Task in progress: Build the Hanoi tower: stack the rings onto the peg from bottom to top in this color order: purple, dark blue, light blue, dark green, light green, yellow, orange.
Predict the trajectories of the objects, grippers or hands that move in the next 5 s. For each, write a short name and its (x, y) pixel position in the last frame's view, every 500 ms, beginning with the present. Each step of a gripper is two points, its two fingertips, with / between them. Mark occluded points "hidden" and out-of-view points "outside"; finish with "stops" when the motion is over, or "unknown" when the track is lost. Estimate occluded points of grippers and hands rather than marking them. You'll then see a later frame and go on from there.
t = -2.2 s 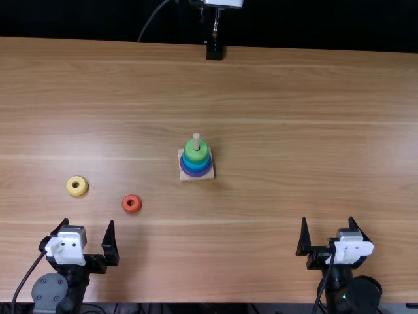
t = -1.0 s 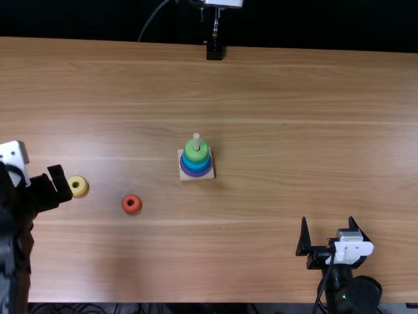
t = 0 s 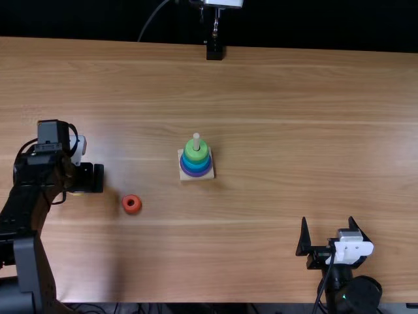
yellow ring: (77, 186) (77, 186) (77, 186) (80, 187) (83, 175) (126, 143) (176, 129) (194, 134) (199, 136) (195, 134) (191, 132)
robot's left gripper: (58, 183)/(97, 182) (59, 181)/(98, 181) (60, 184)/(98, 183) (71, 184)/(91, 183) (70, 174)/(92, 175) (115, 136)/(138, 142) (171, 121)/(193, 127) (191, 129)/(212, 136) (191, 129)/(213, 136) (184, 126)/(206, 132) (179, 125)/(201, 131)

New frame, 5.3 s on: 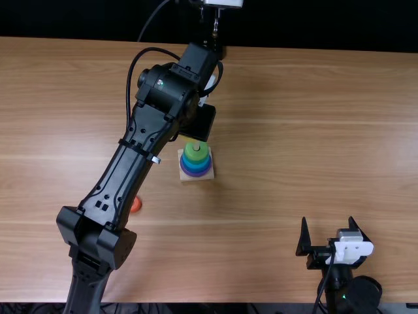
yellow ring: (189, 132) (193, 134) (195, 138) (194, 146) (195, 150) stops
robot's left gripper: (180, 125)/(202, 131) (183, 126)/(204, 133) (187, 130)/(209, 137) (185, 137)/(207, 144) (179, 129)/(213, 140) (140, 92)/(183, 102) (111, 159)/(151, 165) (108, 199)/(146, 205) (111, 203)/(149, 209) (114, 206)/(149, 212) (128, 197)/(140, 199)

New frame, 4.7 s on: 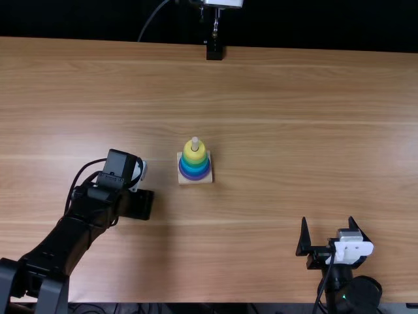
orange ring: hidden (134, 209) hidden hidden hidden hidden hidden (185, 143) (185, 141) hidden (192, 136)
robot's left gripper: (120, 201)/(146, 206) (130, 197)/(138, 198) (118, 210)/(143, 214) (119, 210)/(141, 214) (120, 209)/(138, 212) (119, 174)/(139, 177) (140, 140)/(161, 144) (170, 137)/(190, 142) (175, 138)/(195, 144) (178, 129)/(198, 134) (181, 132)/(201, 137)

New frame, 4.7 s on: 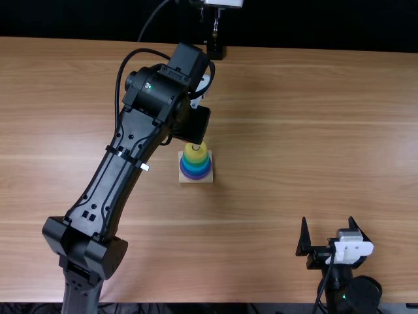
orange ring: hidden (192, 136) (197, 139) (197, 141) (197, 143) stops
robot's left gripper: (178, 129)/(198, 134) (182, 132)/(202, 137) (187, 134)/(207, 140) (185, 135)/(210, 143) (175, 100)/(213, 108) (84, 136)/(130, 139) (70, 208)/(114, 210) (68, 218)/(112, 224) (64, 218)/(108, 222) (65, 222)/(109, 225) (65, 222)/(109, 225)

